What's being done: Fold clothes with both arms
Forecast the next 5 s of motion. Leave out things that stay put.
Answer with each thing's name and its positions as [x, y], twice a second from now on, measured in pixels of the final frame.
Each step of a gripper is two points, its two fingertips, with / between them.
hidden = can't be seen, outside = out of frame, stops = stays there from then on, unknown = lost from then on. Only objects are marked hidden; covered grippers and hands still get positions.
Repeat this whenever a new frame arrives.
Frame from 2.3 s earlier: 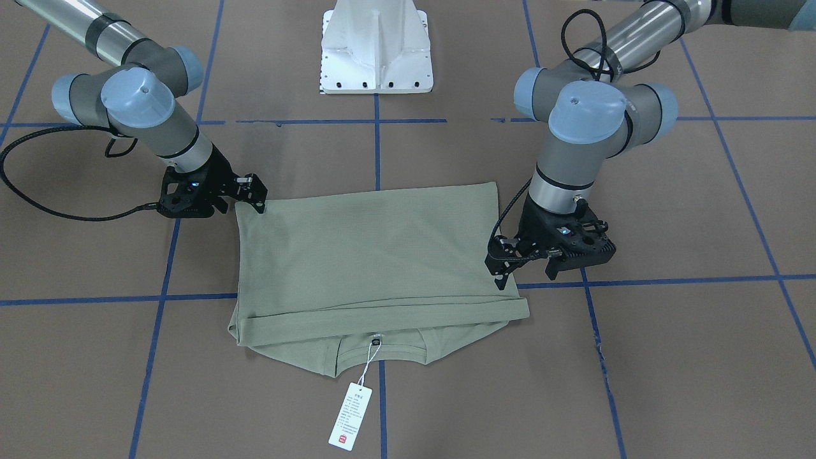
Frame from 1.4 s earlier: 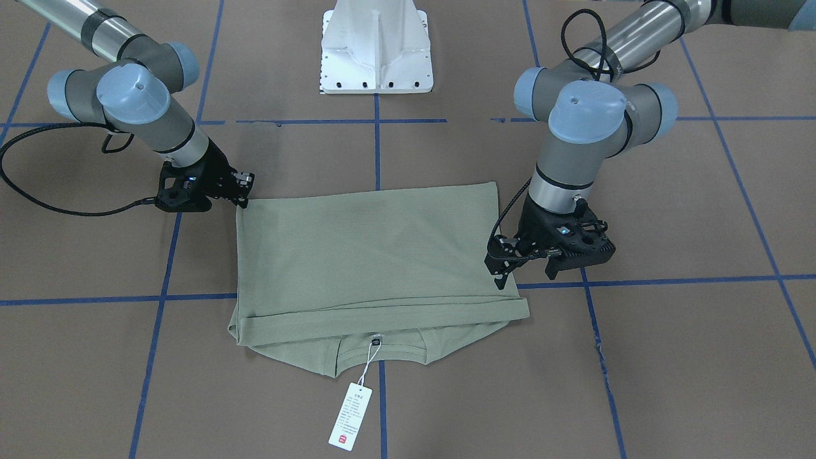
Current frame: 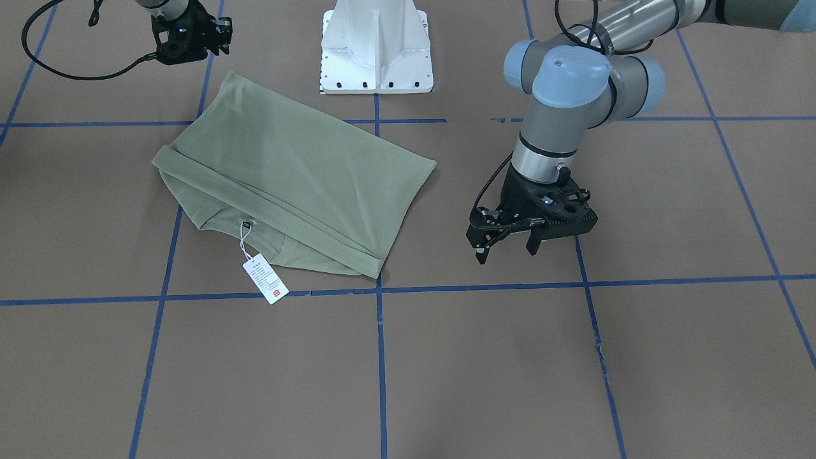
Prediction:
olive green T-shirt with tag: [292, 181] [292, 181] [292, 181] [292, 181] [293, 182] [301, 186] [309, 190] [352, 221] [380, 267] [384, 274] [387, 280]
robot's left gripper: [527, 254]/[480, 262] [508, 236]/[463, 242] [448, 169]/[410, 176] [433, 154]/[399, 163] [433, 162]/[404, 170] [419, 168]/[417, 168] [444, 201]/[443, 201] [478, 276]/[477, 276] [477, 357]/[475, 357] [483, 381]/[457, 384] [495, 374]/[444, 379]
robot's right gripper: [226, 51]/[223, 52] [239, 51]/[205, 56] [229, 88]/[190, 93] [226, 94]/[187, 100] [226, 93]/[187, 99] [225, 93]/[187, 99] [225, 94]/[187, 100] [228, 96]/[189, 102] [231, 97]/[192, 104] [231, 99]/[193, 106] [250, 129]/[210, 133]

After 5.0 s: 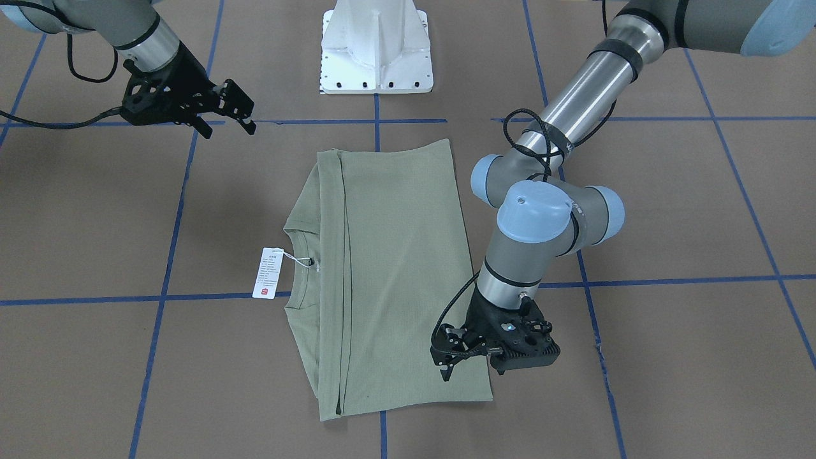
robot's left gripper: [495, 373]/[445, 377] [516, 317]/[467, 319] [529, 253]/[481, 250] [530, 246]/[481, 244] [530, 247]/[482, 244] [530, 247]/[482, 245] [529, 248]/[481, 245] [527, 247]/[479, 245] [520, 244]/[472, 241] stops
robot's right gripper: [253, 132]/[212, 135] [306, 164]/[259, 166] [359, 177]/[314, 182] [359, 178]/[316, 185] [351, 171]/[310, 179] [345, 171]/[305, 178] [342, 171]/[301, 178] [334, 172]/[293, 179] [306, 171]/[264, 178] [286, 166]/[242, 174] [311, 182]/[266, 192]

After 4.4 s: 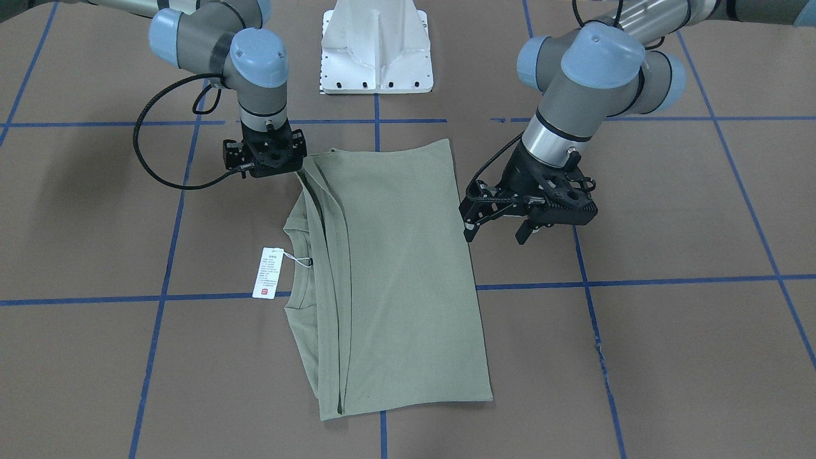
robot's right gripper: [286, 166]/[243, 174] [298, 174]/[254, 183] [330, 193]/[287, 203] [333, 186]/[291, 196] [326, 186]/[284, 196] [321, 187]/[279, 196] [323, 186]/[281, 195] [324, 184]/[283, 193] [324, 183]/[283, 192] [320, 185]/[279, 194] [294, 184]/[251, 192]

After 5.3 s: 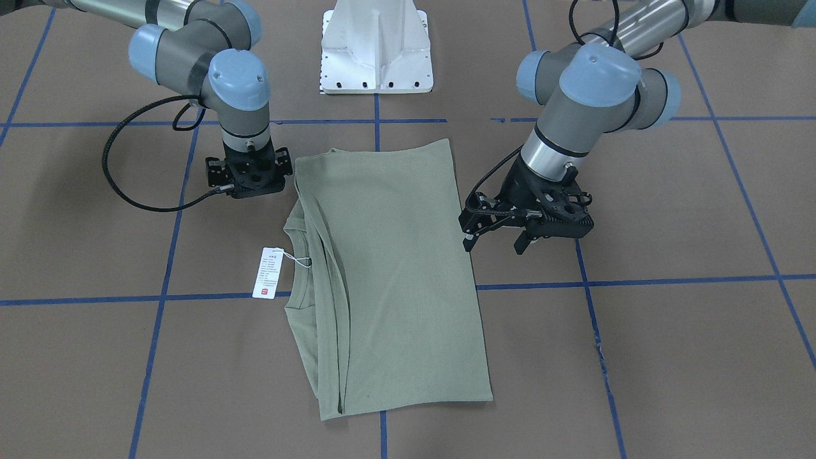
robot's right gripper: [275, 184]/[231, 191] [297, 198]/[251, 206] [327, 227]/[282, 236] [331, 233]/[286, 242] [324, 233]/[281, 243] [316, 237]/[272, 246] [290, 245]/[244, 254] [291, 249]/[243, 259] [332, 287]/[282, 299] [345, 307]/[296, 319] [346, 317]/[297, 330]

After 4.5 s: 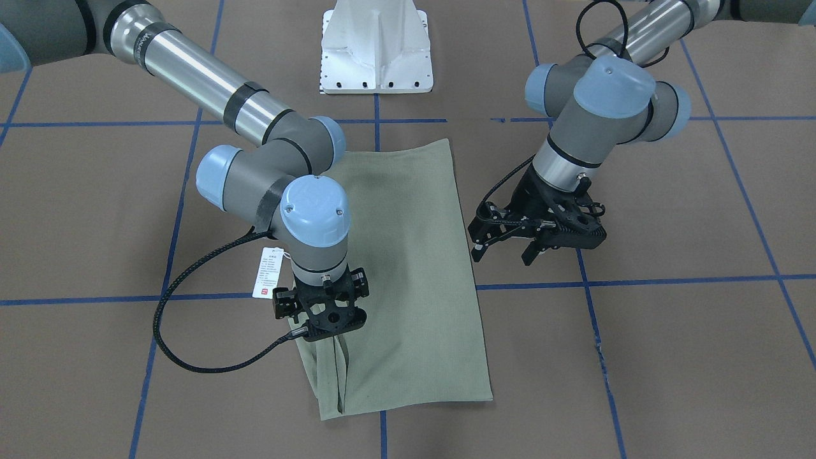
robot's right gripper: [345, 307]/[296, 319] [346, 316]/[297, 330] [335, 327]/[286, 340] [311, 342]/[260, 356] [299, 351]/[247, 365] [340, 340]/[290, 357] [344, 337]/[296, 353] [337, 338]/[290, 354] [330, 343]/[282, 359] [308, 353]/[258, 370] [289, 361]/[238, 379]

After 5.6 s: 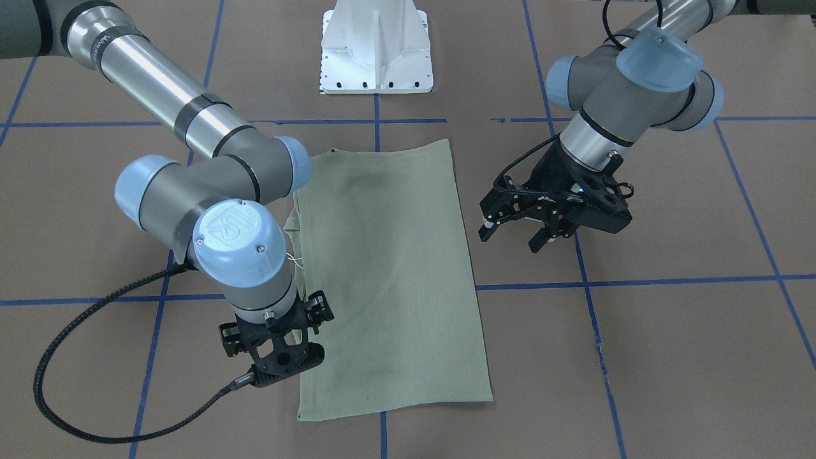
robot's left gripper: [528, 252]/[481, 241] [499, 202]/[461, 201] [456, 153]/[427, 161] [443, 142]/[414, 155] [453, 144]/[424, 159] [452, 146]/[426, 160] [449, 150]/[429, 160] [439, 156]/[437, 157] [434, 149]/[433, 149] [431, 144]/[430, 144] [429, 143]/[428, 143]
robot's right gripper: [309, 335]/[254, 356] [291, 264]/[236, 281] [258, 228]/[206, 241] [253, 225]/[201, 238] [253, 226]/[202, 238] [253, 227]/[201, 239] [253, 228]/[201, 240] [252, 228]/[200, 240] [272, 210]/[223, 214] [302, 171]/[261, 161] [327, 152]/[293, 137]

